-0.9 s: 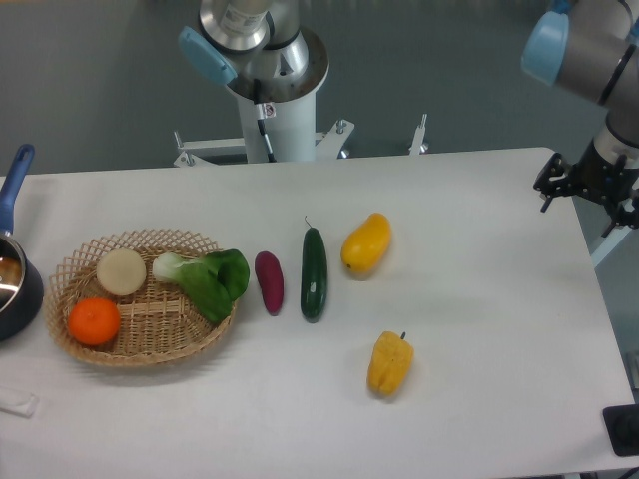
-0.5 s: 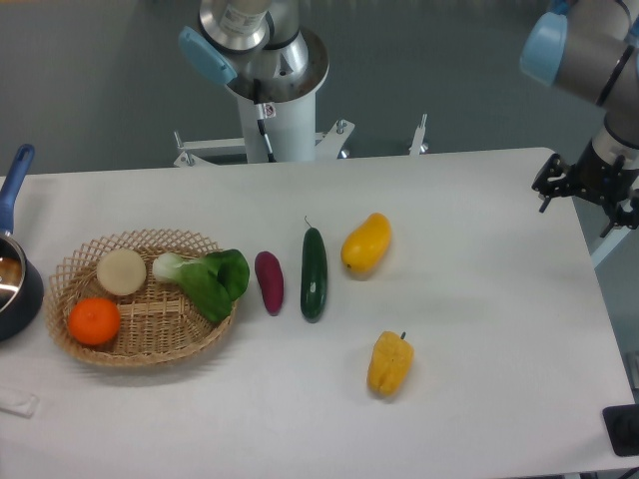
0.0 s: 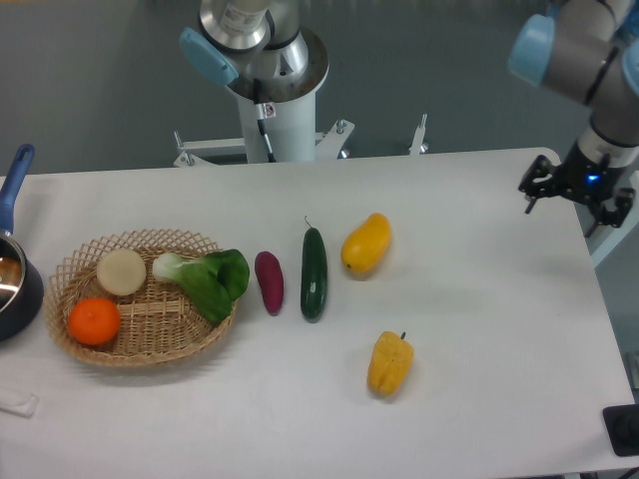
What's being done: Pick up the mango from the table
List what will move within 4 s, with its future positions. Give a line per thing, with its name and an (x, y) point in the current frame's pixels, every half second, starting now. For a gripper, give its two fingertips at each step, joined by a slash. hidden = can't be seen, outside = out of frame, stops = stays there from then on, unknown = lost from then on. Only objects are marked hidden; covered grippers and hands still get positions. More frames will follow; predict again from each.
yellow mango: (365, 243) (365, 243) (365, 243) (365, 243) (365, 243) (365, 243) (368, 245) (409, 245) (486, 228)
gripper: (587, 232)/(532, 211) (509, 225)/(458, 209) (445, 234)/(397, 213) (409, 237)/(364, 213) (398, 251)/(355, 225) (387, 256)/(345, 230) (370, 247)/(364, 244) (403, 247)/(403, 247) (497, 228)/(497, 228)

